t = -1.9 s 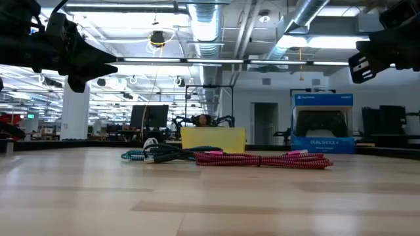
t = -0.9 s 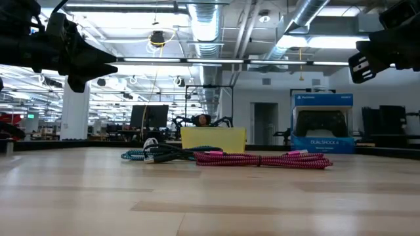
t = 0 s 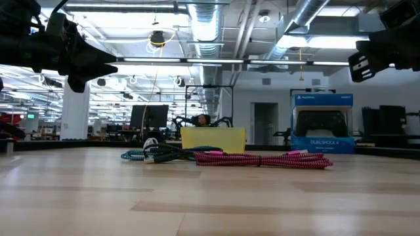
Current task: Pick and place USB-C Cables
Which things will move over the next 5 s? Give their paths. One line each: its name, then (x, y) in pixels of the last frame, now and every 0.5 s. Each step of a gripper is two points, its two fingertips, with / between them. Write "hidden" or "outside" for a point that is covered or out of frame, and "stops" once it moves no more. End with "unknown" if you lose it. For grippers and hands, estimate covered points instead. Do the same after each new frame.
robot's left gripper: (117, 69)/(116, 61) (117, 69)/(117, 61) (117, 69)/(117, 61) (117, 69)/(117, 61) (117, 70)/(117, 61) (117, 72)/(118, 63) (118, 83)/(114, 63) (126, 95)/(138, 84) (129, 130)/(146, 126) (139, 146)/(157, 142) (141, 152)/(156, 149)
robot's right gripper: (374, 33)/(359, 44) (374, 31)/(358, 40) (374, 25)/(358, 35) (374, 16)/(358, 28) (374, 3)/(359, 18) (362, 4)/(350, 19) (340, 24)/(334, 37) (338, 28)/(333, 41) (338, 29)/(333, 42) stops

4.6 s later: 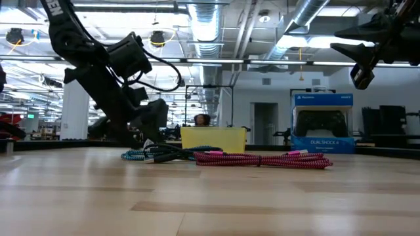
white coiled cable: (151, 145) (148, 145) (148, 145) (148, 135) (158, 113) (175, 89) (192, 77) (206, 115) hidden hidden hidden
yellow plastic bin: (213, 140) (213, 140) (213, 140) (213, 140) (213, 140) (213, 140) (213, 140) (213, 140) (210, 140) (204, 140) (200, 139)
robot's left gripper: (141, 149)/(159, 145) (141, 152)/(154, 150) (148, 152)/(149, 152) (153, 146)/(153, 145) (170, 94)/(170, 94) (188, 60)/(188, 60) (201, 82)/(201, 82) (205, 119)/(205, 120) (201, 135)/(201, 136) (185, 142)/(185, 142) (182, 143)/(182, 143)
robot's right gripper: (338, 32)/(332, 45) (338, 32)/(332, 45) (338, 33)/(332, 45) (337, 40)/(332, 52) (336, 43)/(332, 55) (333, 53)/(330, 64) stops

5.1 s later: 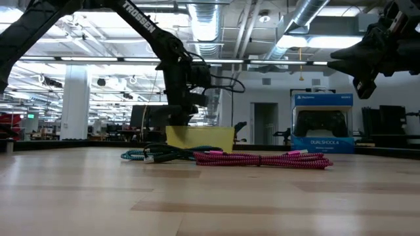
robot's left gripper: (184, 140)/(184, 140) (196, 130)/(196, 130) (192, 138)/(192, 138) (188, 148)/(188, 148) (187, 149)/(186, 150) (191, 145)/(189, 147) (199, 121)/(198, 121) (210, 65)/(208, 57) (215, 13)/(207, 2) (194, 47)/(186, 33) (163, 26)/(160, 11)
robot's right gripper: (333, 55)/(330, 66) (333, 55)/(330, 66) (333, 56)/(330, 67) (333, 56)/(329, 67) (333, 56)/(329, 67) (333, 56)/(329, 67) (333, 56)/(329, 67) (334, 55)/(330, 66) (345, 37)/(340, 51) (342, 38)/(336, 51) (345, 47)/(338, 60)

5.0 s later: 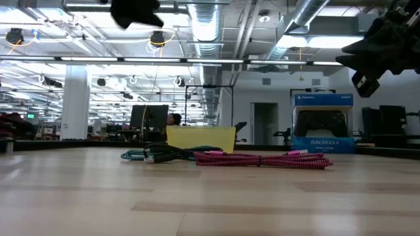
teal braided cable: (171, 153) (171, 153) (171, 153) (171, 153) (171, 153) (170, 154) (166, 155) (161, 153) (156, 141) (162, 85) (183, 34)
robot's left gripper: (163, 26)/(160, 11) (159, 82)/(159, 75) (166, 137)/(167, 140) (166, 150)/(166, 152) (161, 155)/(161, 159) (159, 166)/(159, 168) (161, 169)/(161, 169) (163, 156)/(163, 156) (155, 147)/(155, 147) (166, 84)/(166, 84) (181, 37)/(181, 37)

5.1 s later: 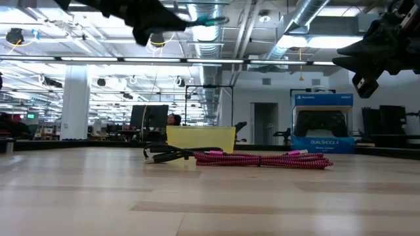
teal braided cable: (188, 25) (188, 27) (184, 44) (186, 62) (194, 79) (208, 102) (203, 123) (200, 128) (203, 125) (206, 122) (209, 119)
robot's left gripper: (185, 27)/(185, 27) (184, 28)/(184, 28) (183, 48)/(183, 48) (180, 64)/(180, 64) (196, 77)/(196, 77) (203, 103)/(203, 103) (197, 122)/(197, 122) (193, 125)/(193, 125) (195, 123)/(195, 123) (197, 116)/(197, 116) (199, 127)/(199, 127)

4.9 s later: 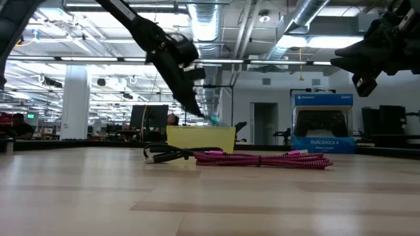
robot's left gripper: (200, 117)/(200, 117) (200, 140)/(200, 140) (198, 149)/(198, 149) (195, 150)/(195, 151) (198, 145)/(200, 146) (200, 127)/(202, 127) (210, 83)/(213, 82) (233, 54)/(233, 54) (208, 40)/(208, 40) (211, 45)/(211, 45) (212, 17)/(212, 17)

